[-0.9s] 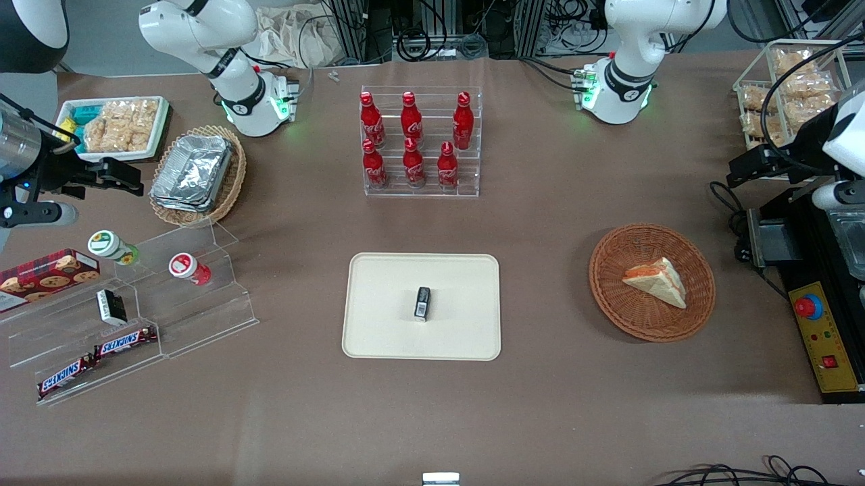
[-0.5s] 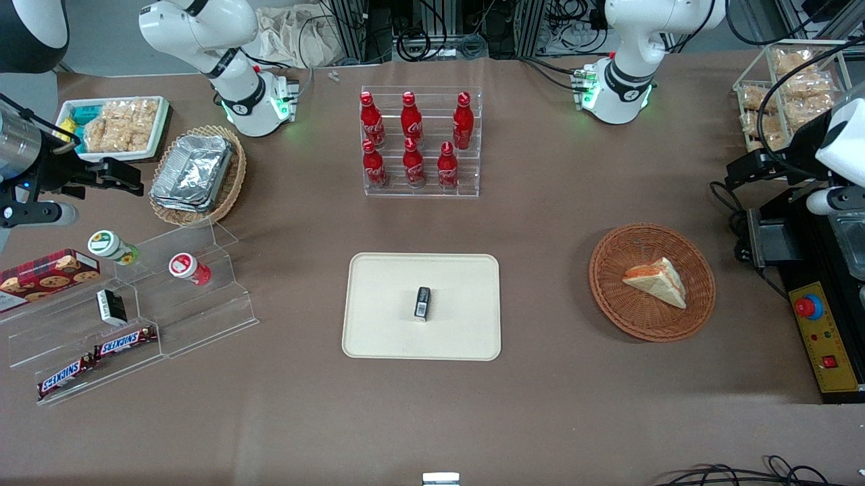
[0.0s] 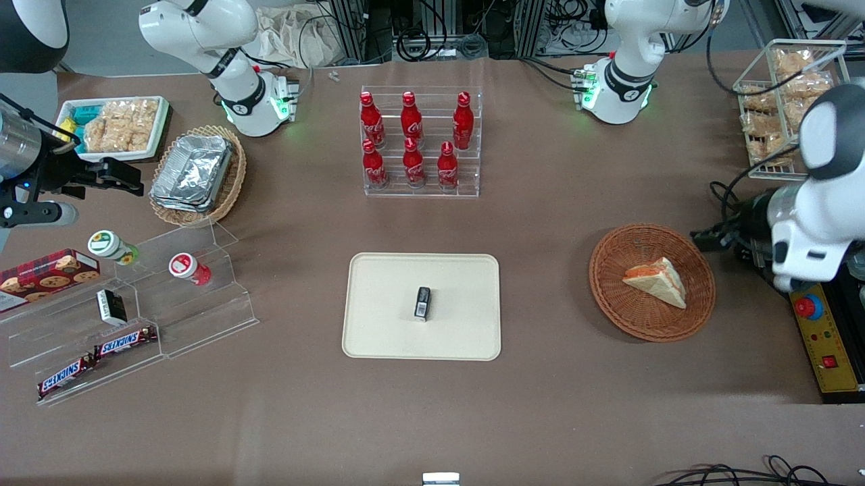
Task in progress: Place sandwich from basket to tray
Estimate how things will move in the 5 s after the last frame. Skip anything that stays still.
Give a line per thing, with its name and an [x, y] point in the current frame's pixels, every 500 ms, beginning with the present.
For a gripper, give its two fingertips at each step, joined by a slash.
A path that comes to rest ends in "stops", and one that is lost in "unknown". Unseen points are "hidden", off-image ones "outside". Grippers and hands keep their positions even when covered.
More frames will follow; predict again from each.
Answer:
wrapped triangular sandwich: [657, 281] [657, 280] [657, 279] [656, 276] [653, 270] [585, 269] [506, 288] [490, 306] stops
gripper: [700, 239]/[739, 212] [678, 286]/[703, 257] [662, 286]/[681, 259] [664, 287]/[672, 274] [678, 268]/[685, 262] [585, 267]/[593, 264] [489, 286]/[497, 284] [488, 304]/[495, 304] [479, 302]/[501, 303] [479, 312]/[519, 305] [568, 264]/[613, 252]

